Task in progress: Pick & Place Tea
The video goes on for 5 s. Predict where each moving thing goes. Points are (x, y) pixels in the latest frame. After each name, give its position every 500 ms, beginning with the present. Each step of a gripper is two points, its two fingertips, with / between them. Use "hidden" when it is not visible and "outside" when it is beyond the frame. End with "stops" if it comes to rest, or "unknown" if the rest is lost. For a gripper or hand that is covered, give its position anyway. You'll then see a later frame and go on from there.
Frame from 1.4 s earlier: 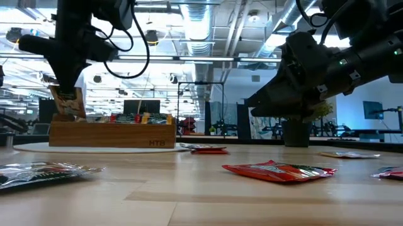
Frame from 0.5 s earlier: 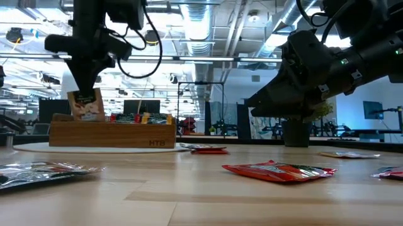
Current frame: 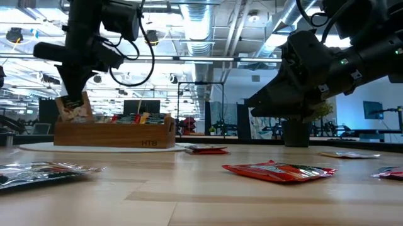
tan ginger tea packet: (76, 110) (81, 116) (87, 122) (89, 125) stops
red tea packet: (278, 171) (278, 171) (278, 171) (278, 171) (278, 171) (277, 171) (267, 171) (257, 168) (249, 166) stops
robot's left gripper: (72, 100)/(72, 100) (81, 106)/(81, 106) (92, 104)/(89, 105) (108, 80)/(105, 83) (154, 59)/(154, 56) (207, 137)/(205, 137) (237, 172)/(237, 172) (242, 178)/(242, 178) (212, 136)/(212, 136) (214, 177)/(214, 178) (218, 174)/(218, 174)
robot's right gripper: (247, 106)/(251, 114) (247, 106)/(250, 114) (247, 106)/(250, 114) (248, 107)/(251, 114) (258, 106)/(254, 114) (332, 154)/(322, 170) (316, 142)/(313, 159) (314, 157)/(311, 170) (296, 133)/(295, 133) (278, 152)/(276, 171) (273, 168)/(273, 168)

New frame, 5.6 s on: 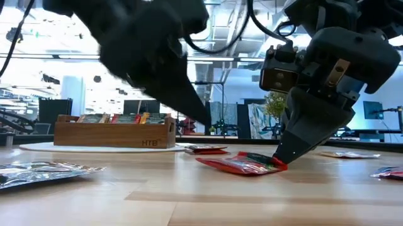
red tea packet: (242, 164) (148, 172) (54, 180) (81, 174) (108, 168) (127, 164) (127, 160) (131, 117) (136, 81) (124, 100) (119, 115)
shiny foil tea packet: (39, 173) (29, 170) (19, 167) (25, 167) (31, 167) (34, 168) (33, 168) (40, 168) (47, 168) stops
robot's left gripper: (211, 122)/(211, 122) (222, 128)/(218, 130) (119, 141)/(97, 149) (121, 166)/(108, 175) (149, 126)/(144, 131) (146, 147)/(143, 154) (133, 173)/(131, 177) (136, 99)/(136, 99) (148, 73)/(148, 73) (121, 91)/(121, 91) (121, 107)/(121, 107)
robot's right gripper: (273, 166)/(273, 166) (272, 163)/(272, 163) (255, 151)/(255, 151) (252, 147)/(252, 147) (253, 147)/(253, 147) (253, 147)/(253, 147) (253, 147)/(253, 147) (252, 147)/(252, 147) (251, 146)/(251, 146) stops

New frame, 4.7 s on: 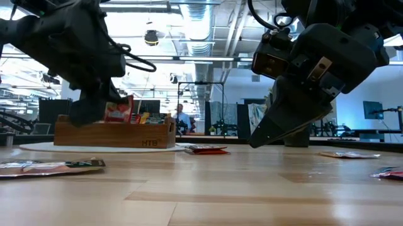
red tea packet: (119, 111) (119, 117) (118, 123) (117, 127) stops
tan ginger tea packet: (349, 155) (349, 155) (349, 155) (349, 155) (349, 155) (349, 155) (349, 155) (349, 155) (343, 155) (334, 153) (319, 151)
robot's left gripper: (121, 99)/(121, 99) (120, 110)/(120, 112) (130, 95)/(127, 108) (121, 109)/(121, 112) (144, 79)/(144, 79) (149, 53)/(149, 53) (171, 105)/(171, 105) (176, 103)/(176, 103) (176, 102)/(176, 103) (190, 92)/(190, 92) (240, 87)/(250, 80)
robot's right gripper: (251, 145)/(251, 145) (250, 144)/(250, 144) (250, 144)/(250, 144) (250, 144)/(250, 144) (251, 123)/(251, 123) (316, 91)/(316, 91) (371, 116)/(368, 116) (383, 147)/(387, 150) (359, 152)/(364, 158) (342, 150)/(342, 150) (315, 111)/(315, 111)

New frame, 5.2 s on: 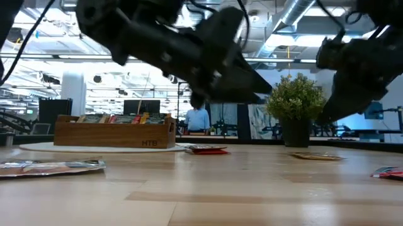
tan ginger tea packet: (317, 156) (317, 156) (320, 157) (323, 158) (326, 158) (326, 156) (325, 154) (322, 157) (314, 121) (303, 127) (286, 125)
robot's left gripper: (260, 100)/(270, 91) (309, 152)/(311, 152) (298, 161)/(298, 161) (281, 139)/(281, 139) (284, 130)/(294, 129) (302, 150)/(315, 147) (301, 162)/(307, 162) (283, 136)/(289, 135) (286, 100)/(300, 96) (291, 100)/(309, 95) (296, 108)/(309, 113)
robot's right gripper: (317, 124)/(317, 125) (320, 143)/(323, 149) (325, 150)/(327, 157) (327, 155)/(327, 155) (316, 129)/(316, 129) (341, 141)/(340, 143) (334, 150)/(337, 162) (340, 159)/(340, 159) (319, 107)/(319, 107) (319, 124)/(319, 124) (316, 115)/(316, 115)

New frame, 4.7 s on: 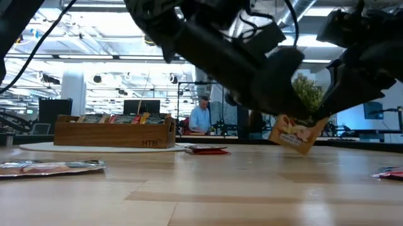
tan ginger tea packet: (298, 129) (277, 123) (256, 116) (142, 86) (101, 90) (100, 105) (96, 108) (92, 111) (88, 124) stops
robot's left gripper: (291, 115)/(308, 116) (302, 105)/(308, 107) (265, 96)/(265, 96) (155, 71)/(155, 71) (110, 78)/(110, 78) (109, 100)/(109, 100) (105, 96)/(105, 96) (104, 96)/(104, 96) (106, 91)/(107, 93) (151, 42)/(151, 40) (216, 42)/(216, 41)
robot's right gripper: (316, 118)/(316, 118) (315, 115)/(315, 115) (315, 96)/(312, 96) (319, 76)/(314, 79) (305, 75)/(303, 77) (304, 69)/(300, 72) (305, 69)/(301, 73) (305, 68)/(300, 72) (306, 68)/(302, 73) (304, 74)/(300, 78) outside

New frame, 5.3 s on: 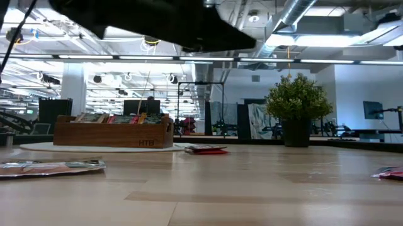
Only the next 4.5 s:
red tea packet: (395, 173) (395, 173) (394, 173) (394, 173) (389, 173) (371, 172) (346, 171) (327, 170) (311, 169) (311, 169)
robot's left gripper: (254, 44)/(255, 44) (289, 26)/(290, 26) (288, 32)/(289, 32) (310, 26)/(311, 25) (399, 60)/(401, 60) (401, 68)/outside (390, 110)/(392, 109) (385, 122)/(387, 122) (351, 121)/(356, 122) (340, 133)/(361, 130)

